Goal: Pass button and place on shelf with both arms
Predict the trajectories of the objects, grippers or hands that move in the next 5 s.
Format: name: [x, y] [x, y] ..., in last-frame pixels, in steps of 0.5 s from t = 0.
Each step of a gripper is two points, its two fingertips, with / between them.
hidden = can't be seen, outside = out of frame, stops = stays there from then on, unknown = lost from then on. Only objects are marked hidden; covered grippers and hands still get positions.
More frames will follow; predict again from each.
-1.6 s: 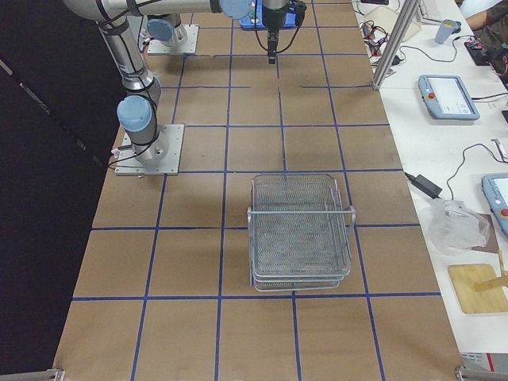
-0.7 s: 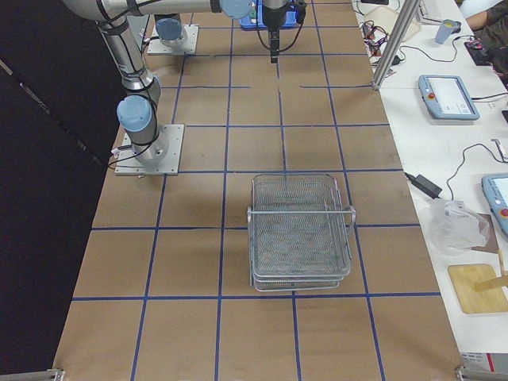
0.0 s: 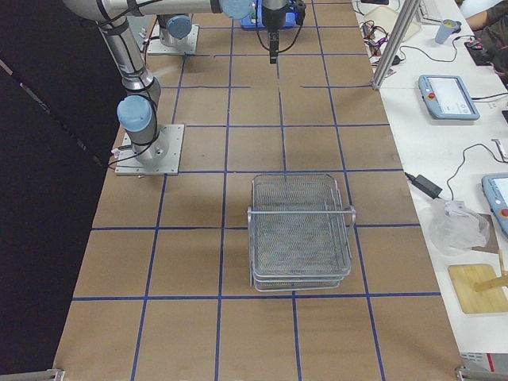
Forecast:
robot's left gripper: outside/[272, 3] [282, 9]/[269, 12] [281, 18]/[269, 20] [278, 18]/[272, 18] [285, 14]/[280, 14] [296, 21]/[290, 20] [300, 33]/[293, 33] [301, 39]/[293, 40] [300, 38]/[292, 39] [297, 29]/[289, 30] [294, 26]/[285, 27]
robot's right gripper: [272, 48]/[273, 63] [272, 48]/[272, 64] [272, 48]/[272, 64] [272, 48]/[272, 64] [273, 49]/[273, 65] [273, 53]/[279, 69] [272, 55]/[290, 71] [274, 39]/[299, 44] [280, 31]/[306, 31] [283, 31]/[308, 30] [280, 27]/[305, 26]

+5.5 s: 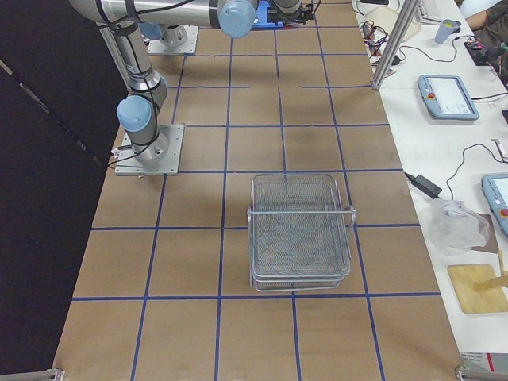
red-capped push button with blue base: [289, 24] [289, 23] [289, 23] [290, 23] [305, 68] [312, 109] [307, 144] [301, 179] [298, 197] [296, 206] [294, 215]
robot's left gripper: [293, 25]/[285, 26] [293, 24]/[285, 26] [295, 23]/[283, 25] [302, 13]/[278, 17] [301, 6]/[280, 10] outside/[273, 2] outside/[273, 1] outside outside outside outside
robot's right gripper: [278, 24]/[303, 23] [278, 22]/[301, 20] [284, 22]/[297, 21] [284, 23]/[296, 22] [295, 50]/[307, 51] [309, 128]/[320, 131] [300, 179]/[312, 185] [295, 184]/[307, 191] [288, 184]/[306, 197] [285, 150]/[302, 170] [281, 76]/[292, 95]

